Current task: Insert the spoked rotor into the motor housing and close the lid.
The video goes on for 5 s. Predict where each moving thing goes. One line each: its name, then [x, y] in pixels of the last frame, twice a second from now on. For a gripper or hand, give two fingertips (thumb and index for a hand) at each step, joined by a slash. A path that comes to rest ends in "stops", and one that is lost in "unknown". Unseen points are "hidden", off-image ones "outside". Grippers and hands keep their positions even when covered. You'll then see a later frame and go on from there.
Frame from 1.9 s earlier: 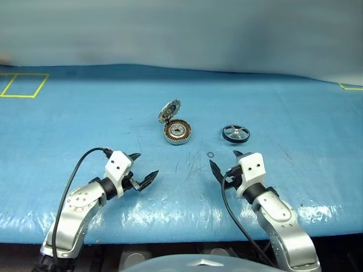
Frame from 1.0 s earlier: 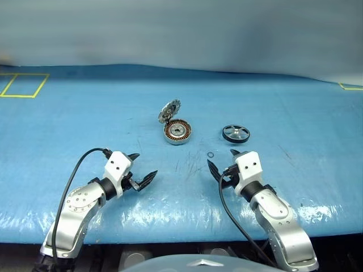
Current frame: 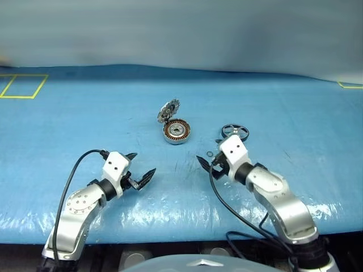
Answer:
round motor housing with copper coils: [178, 131] [178, 131] [177, 132] [172, 142] [164, 154] [161, 161] [163, 161] stops
round metal motor lid: [169, 111] [169, 111] [168, 112] [165, 120] [161, 130] [156, 142] [157, 141] stops
small ring washer: [210, 155] [210, 155] [210, 155] hidden hidden [210, 155] hidden hidden hidden hidden [191, 152]
left gripper: [137, 154]/[156, 168] [134, 158]/[153, 172] [131, 159]/[151, 172] [127, 159]/[148, 171] [123, 159]/[144, 171] [124, 157]/[144, 171] [133, 155]/[152, 172] [138, 158]/[157, 175] [139, 160]/[157, 177] stops
right gripper: [196, 156]/[216, 141] [168, 148]/[183, 127] [169, 144]/[183, 124] [164, 151]/[179, 133] [155, 164]/[172, 143] [144, 169]/[166, 147] [144, 159]/[165, 139] [188, 153]/[209, 142] [196, 152]/[216, 147] [207, 158]/[215, 154] [192, 155]/[198, 150]

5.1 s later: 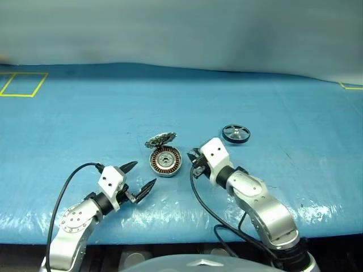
small ring washer: [191, 152] [165, 160] [163, 160] [164, 160] [164, 160] hidden hidden hidden hidden hidden hidden
right gripper: [188, 154]/[193, 149] [164, 160]/[168, 157] [161, 162]/[166, 158] [163, 163]/[168, 158] [159, 164]/[169, 155] [161, 160]/[167, 155] [162, 160]/[165, 158] stops

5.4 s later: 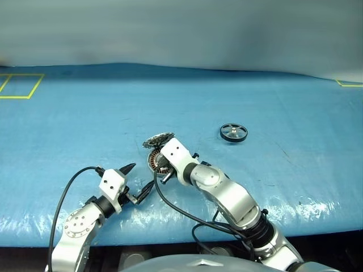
right gripper: [161, 160]/[164, 158] [161, 160]/[163, 158] [160, 160]/[162, 158] [160, 160]/[163, 158] [160, 159]/[163, 157] [162, 159]/[165, 157] [166, 159]/[169, 157] [184, 152]/[189, 147] [212, 146]/[222, 134] [226, 141]/[240, 126] [225, 139]/[241, 126]
human hand: outside outside outside outside [360, 228]/[348, 218] [358, 231]/[345, 221] [357, 237]/[343, 227] [351, 222]/[338, 214] [337, 171]/[329, 168] [285, 128]/[280, 126] [242, 132]/[239, 121]

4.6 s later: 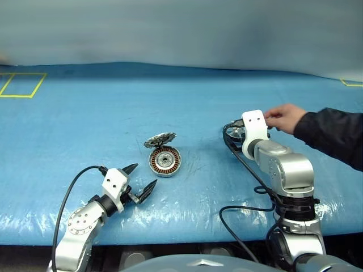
spoked rotor with black rim: [235, 133] [237, 129] [253, 146] [271, 179] [264, 183] [263, 184] [263, 184] [263, 184] [263, 184] [264, 185] [261, 181]
left gripper: [138, 164]/[157, 180] [138, 164]/[157, 180] [138, 164]/[157, 180] [138, 164]/[156, 180] [137, 164]/[156, 180] [138, 164]/[156, 180] [139, 163]/[158, 179] [143, 164]/[161, 181] stops
right gripper: [225, 140]/[240, 126] [225, 139]/[241, 126] [225, 139]/[242, 126] [225, 138]/[242, 127] [227, 139]/[244, 128] [233, 141]/[252, 129] [248, 158]/[270, 148] [253, 167]/[274, 161] [253, 178]/[272, 171] [256, 187]/[270, 178] [254, 183]/[265, 175]
human hand: [263, 122]/[258, 119] [242, 132]/[239, 120] [258, 150]/[255, 135] [290, 188]/[286, 172] [309, 198]/[301, 181] outside outside outside outside outside outside

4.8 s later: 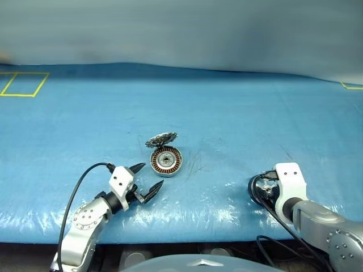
spoked rotor with black rim: [265, 188] [252, 166] [210, 156] [174, 155] [167, 158] [165, 160] stops
left gripper: [145, 163]/[164, 180] [145, 162]/[163, 179] [143, 164]/[161, 180] [140, 165]/[159, 182] [139, 166]/[158, 182] [139, 165]/[159, 180] [140, 164]/[159, 180] [134, 165]/[154, 181] [113, 159]/[135, 172] [127, 128]/[132, 131] [156, 125]/[158, 127]
right gripper: [257, 190]/[270, 182] [247, 169]/[256, 161] [207, 160]/[214, 151] [172, 160]/[179, 151] [165, 163]/[172, 154] [165, 168]/[173, 152] [164, 166]/[170, 155] [162, 163]/[167, 158] [161, 160]/[164, 157] [177, 169]/[179, 167] [182, 174]/[183, 172]

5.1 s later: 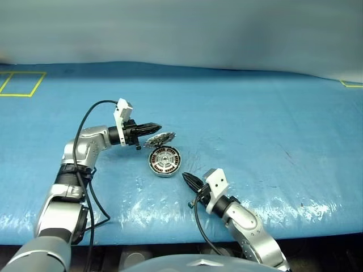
round metal motor lid: [159, 140] [166, 159] [166, 158] [167, 158] [166, 158] [164, 159] stops
left gripper: [161, 125]/[162, 127] [170, 146]/[171, 148] [164, 142]/[166, 143] [154, 162]/[156, 163] [155, 171]/[157, 172] [152, 172]/[154, 173] [151, 172]/[153, 173] [151, 173]/[153, 174] [152, 173]/[154, 174] [148, 170]/[151, 171] [143, 152]/[144, 153]
right gripper: [182, 174]/[184, 172] [183, 172]/[184, 171] [199, 164]/[201, 163] [174, 158]/[187, 146] [157, 163]/[175, 146] [153, 163]/[170, 147] [151, 163]/[167, 147] [153, 163]/[168, 146] [153, 164]/[166, 146] stops

